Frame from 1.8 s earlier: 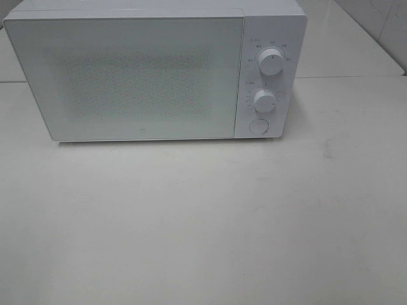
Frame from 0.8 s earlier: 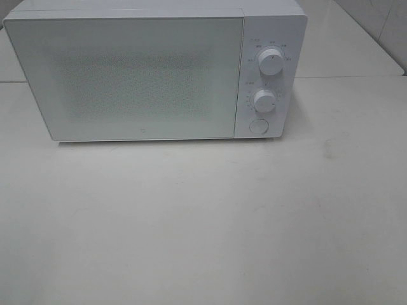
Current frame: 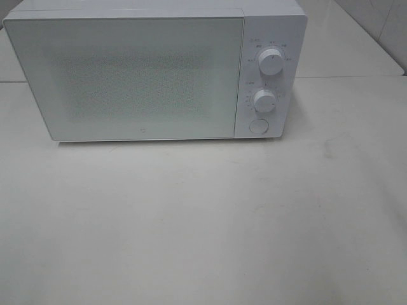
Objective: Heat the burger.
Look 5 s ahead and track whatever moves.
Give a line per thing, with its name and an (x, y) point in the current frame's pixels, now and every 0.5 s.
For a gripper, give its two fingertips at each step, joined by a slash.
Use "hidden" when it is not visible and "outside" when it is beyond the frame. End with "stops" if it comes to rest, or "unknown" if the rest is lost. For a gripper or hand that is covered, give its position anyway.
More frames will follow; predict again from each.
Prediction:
black robot gripper: outside outside (380, 43)/(384, 40) (347, 75)/(351, 71) (295, 114)/(299, 111) (272, 126)/(276, 124) (278, 123)/(281, 120) (288, 126)/(290, 122) (281, 141)/(282, 138) (270, 154)/(271, 150) (259, 135)/(260, 131)

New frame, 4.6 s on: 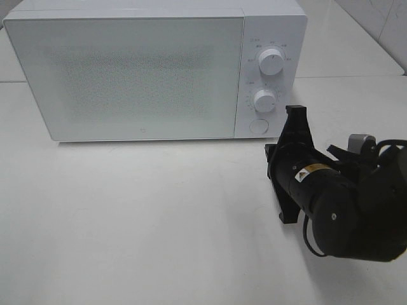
white microwave door: (134, 79) (134, 79) (134, 79) (134, 79) (134, 79) (110, 108) (90, 132) (86, 135) stops
black robot gripper: (268, 149)/(269, 146) (257, 132)/(258, 128) (258, 128)/(258, 125) (257, 128)/(258, 125) (256, 128)/(257, 124) (256, 128)/(256, 125) (255, 128)/(256, 124) (258, 125)/(258, 121) (259, 125)/(260, 121) (265, 138)/(267, 135) (278, 166)/(280, 163)

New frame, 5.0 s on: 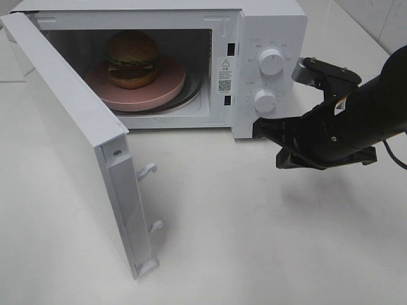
black robot gripper: (278, 166)/(280, 163) (305, 203)/(307, 200) (307, 193)/(310, 189) (302, 183)/(304, 180) (296, 174)/(298, 171) (272, 153)/(274, 150) (229, 126)/(231, 123) (203, 119)/(206, 118) (189, 118)/(191, 121) (175, 118)/(177, 124) (164, 114)/(167, 125)

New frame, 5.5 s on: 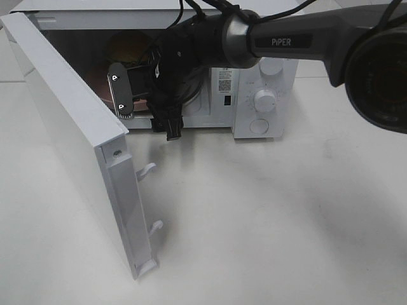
pink plate: (135, 83) (135, 83) (135, 84) (136, 83) (142, 87) (144, 94) (146, 98) (151, 94) (162, 102) (174, 104) (194, 113)
burger: (132, 60) (132, 61) (133, 62) (134, 61) (139, 66) (133, 74) (130, 82) (137, 75) (147, 81) (159, 79) (180, 85)
black robot gripper: (153, 111)/(156, 126) (146, 104)/(150, 120) (144, 103)/(148, 115) (146, 104)/(149, 111) (154, 108)/(156, 115) (162, 114)/(165, 121) (169, 118)/(173, 126) (177, 116)/(180, 123) (190, 122)/(194, 130) (204, 125)/(209, 135) (223, 139)/(228, 149)

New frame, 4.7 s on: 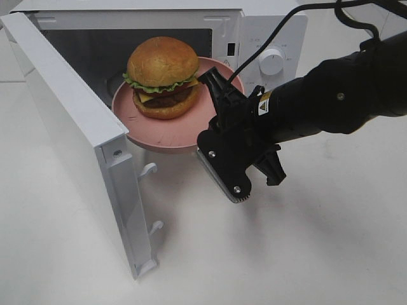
pink plate: (178, 105) (202, 117) (228, 132) (272, 153) (325, 157) (379, 153) (406, 151) (406, 152) hidden (406, 215) (406, 219)
burger: (163, 78) (188, 88) (217, 98) (255, 115) (310, 117) (371, 113) (406, 116) hidden hidden hidden hidden
black robot gripper: (209, 126)/(214, 137) (230, 145)/(235, 155) (252, 170)/(260, 181) (299, 197)/(307, 211) (346, 201)/(354, 216) (390, 196)/(398, 210) outside outside outside (388, 207)/(391, 219) (376, 208)/(383, 227)

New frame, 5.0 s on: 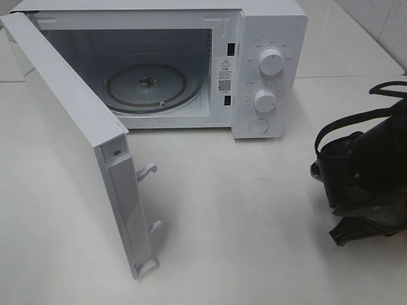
black robot gripper: (376, 208)/(383, 227) (369, 209)/(370, 234) (355, 203)/(351, 224) (362, 211)/(362, 230) outside outside outside outside outside outside outside

